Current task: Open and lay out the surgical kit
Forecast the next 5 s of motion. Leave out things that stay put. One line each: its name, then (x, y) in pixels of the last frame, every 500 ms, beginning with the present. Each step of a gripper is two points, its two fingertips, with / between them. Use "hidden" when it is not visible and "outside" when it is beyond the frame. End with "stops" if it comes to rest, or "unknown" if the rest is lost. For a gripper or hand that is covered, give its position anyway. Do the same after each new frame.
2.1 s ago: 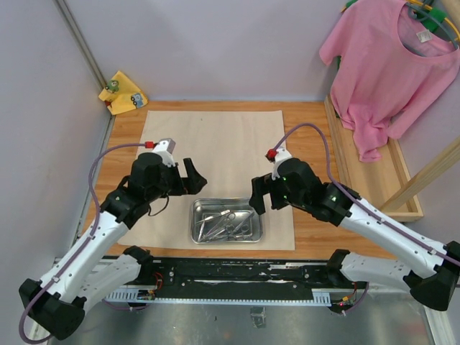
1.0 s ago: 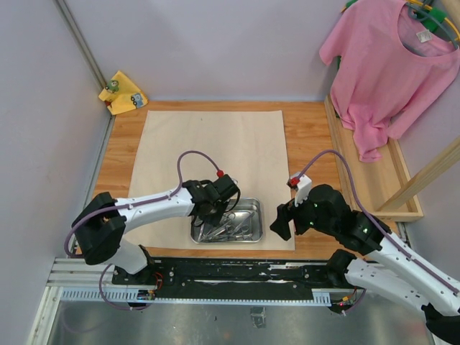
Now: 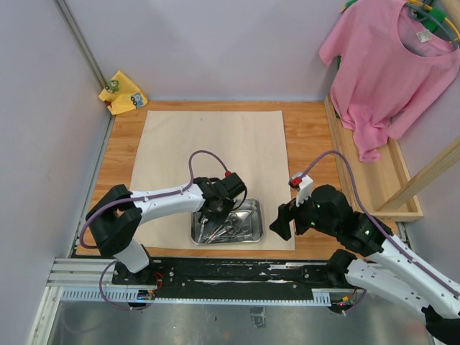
steel tweezers: (216, 229) (230, 206) (264, 165) (255, 170) (257, 173) (258, 175) (258, 175) (258, 175) (258, 175) (258, 175) (259, 169)
robot's left gripper: (219, 223)/(219, 223) (234, 200)/(234, 200) (270, 160)/(270, 160) (259, 167)/(259, 167) (260, 170)/(260, 171) (258, 168)/(264, 175) (222, 132)/(237, 136) (201, 157)/(217, 158) (196, 165)/(213, 165) stops
robot's right gripper: (271, 225)/(286, 213) (275, 219)/(291, 207) (283, 202)/(302, 194) (279, 201)/(299, 194) (275, 200)/(294, 194) (274, 198)/(293, 192) (269, 197)/(288, 192) (255, 183)/(266, 180) (250, 185)/(259, 183) (251, 181)/(259, 179) (251, 175)/(260, 174)

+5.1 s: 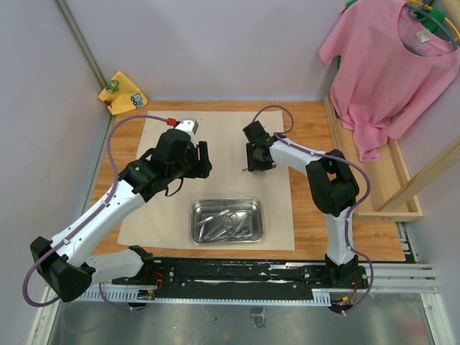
steel tweezers: (259, 167) (261, 150) (261, 143) (262, 137) stops
steel tweezers: (213, 217) (213, 217) (213, 217) (213, 217) (213, 217) (213, 217) (213, 217) (219, 207) (228, 194) (245, 183) (250, 182)
robot's left gripper: (195, 164)/(211, 165) (194, 164)/(210, 165) (195, 165)/(212, 167) (195, 177)/(214, 180) (203, 209)/(214, 212) (207, 216)/(213, 219) (208, 218)/(214, 221) (212, 216)/(213, 217) (231, 188)/(232, 189) (250, 184)/(250, 184) (252, 189)/(252, 189)
robot's right gripper: (253, 170)/(261, 170) (254, 152)/(263, 152) (253, 140)/(262, 141) (254, 137)/(268, 138) (271, 162)/(287, 162) (271, 172)/(287, 173) (271, 173)/(286, 174) (271, 174)/(286, 174) (274, 174)/(290, 174) (276, 168)/(287, 168) (259, 164)/(262, 162)

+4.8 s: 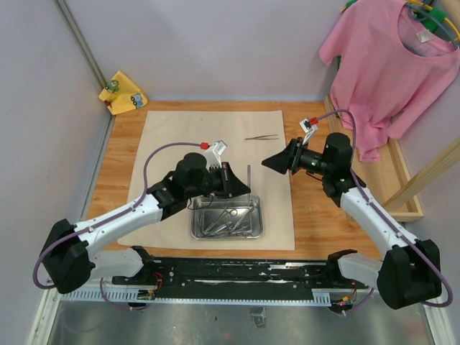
steel tweezers: (249, 184) (252, 179) (250, 178) (247, 177) (248, 177) (249, 173) (258, 157) (264, 154) (263, 149) stops
robot's left gripper: (250, 190)/(250, 190) (254, 186)/(254, 186) (252, 184)/(253, 184) (249, 183)/(250, 183) (250, 186)/(250, 186) (234, 183)/(239, 182) (220, 185)/(226, 184) (223, 189)/(229, 188) stops
robot's right gripper: (263, 162)/(268, 160) (252, 168)/(253, 166) (251, 169)/(251, 168) (251, 166)/(251, 164) (242, 173)/(242, 172) (240, 159)/(241, 159) (251, 155)/(252, 155) (256, 153)/(257, 152) (254, 147)/(254, 146) stops

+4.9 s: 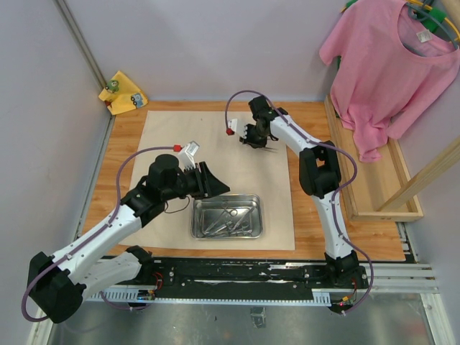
steel instrument tray: (226, 216) (226, 216) (226, 216) (226, 216) (226, 216) (226, 216) (226, 216) (226, 220) (227, 228) (232, 228) (229, 220)
steel surgical scissors: (221, 220) (221, 220) (221, 220) (221, 220) (221, 220) (221, 220) (221, 220) (220, 225) (219, 234) (220, 230) (218, 221)
pile of ring-handled steel forceps: (232, 224) (232, 224) (232, 224) (232, 224) (232, 224) (232, 224) (232, 224) (231, 227) (231, 234) (233, 233) (231, 225)
robot's left gripper: (223, 189)/(229, 188) (223, 188)/(229, 187) (216, 193)/(227, 192) (219, 219)/(230, 222) (220, 224)/(231, 228) (204, 213)/(218, 215) (194, 216)/(210, 216) (191, 211)/(207, 209) (196, 202)/(212, 200) (197, 201)/(213, 200) (190, 221)/(206, 220)
robot's right gripper: (253, 148)/(253, 147) (250, 154)/(252, 142) (247, 120)/(264, 99) (265, 174)/(284, 166) (266, 188)/(281, 182) (262, 220)/(277, 212) (254, 212)/(263, 209) (259, 217)/(260, 217) (256, 218)/(257, 218) (266, 224)/(267, 224) (261, 219)/(262, 220)

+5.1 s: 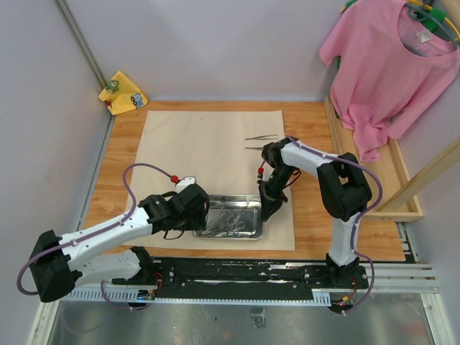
steel instrument tray: (228, 217) (230, 218) (230, 217) (231, 219) (232, 227) (233, 230) (231, 225) (232, 215) stops
steel surgical scissors: (217, 218) (218, 218) (218, 218) (216, 222) (216, 230) (216, 231) (215, 223) (216, 215) stops
pile of ring-handled steel forceps: (231, 223) (231, 223) (231, 223) (230, 225) (232, 231) (233, 231) (230, 222) (231, 211) stops
robot's left gripper: (189, 225)/(205, 223) (190, 227)/(205, 225) (197, 231)/(198, 231) (195, 227)/(195, 227) (196, 240)/(196, 240) (195, 241)/(196, 241) (195, 232)/(196, 232) (200, 231)/(200, 231) (200, 230)/(203, 230) (199, 211)/(212, 210) (205, 205)/(222, 206)
robot's right gripper: (262, 220)/(264, 221) (262, 222)/(274, 221) (265, 232)/(267, 231) (265, 227)/(267, 227) (269, 233)/(271, 233) (270, 236)/(271, 235) (267, 231)/(269, 231) (265, 220)/(267, 220) (264, 227)/(270, 225) (249, 216)/(273, 207) (265, 213)/(288, 206)

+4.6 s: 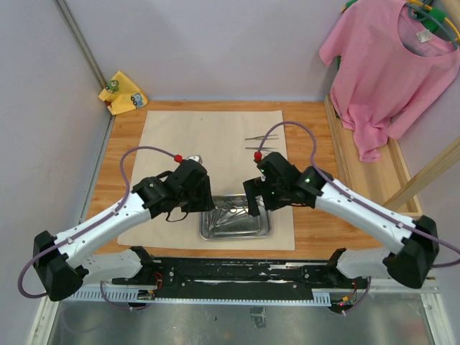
steel surgical scissors: (218, 216) (218, 216) (218, 216) (218, 216) (218, 216) (217, 215) (218, 211) (225, 178) (227, 138) (221, 135) (226, 139)
robot's left gripper: (200, 207)/(214, 206) (205, 206)/(222, 208) (215, 209)/(218, 210) (214, 213)/(216, 213) (214, 213)/(219, 213) (216, 213)/(216, 213) (215, 208)/(215, 208) (227, 171)/(227, 171) (223, 130)/(223, 130) stops
robot's right gripper: (250, 212)/(274, 203) (268, 212)/(288, 205) (269, 214)/(284, 209) (268, 216)/(282, 210) (268, 217)/(283, 212) (269, 217)/(283, 212) (269, 217)/(283, 211) (271, 217)/(285, 211) (275, 218)/(290, 212) stops

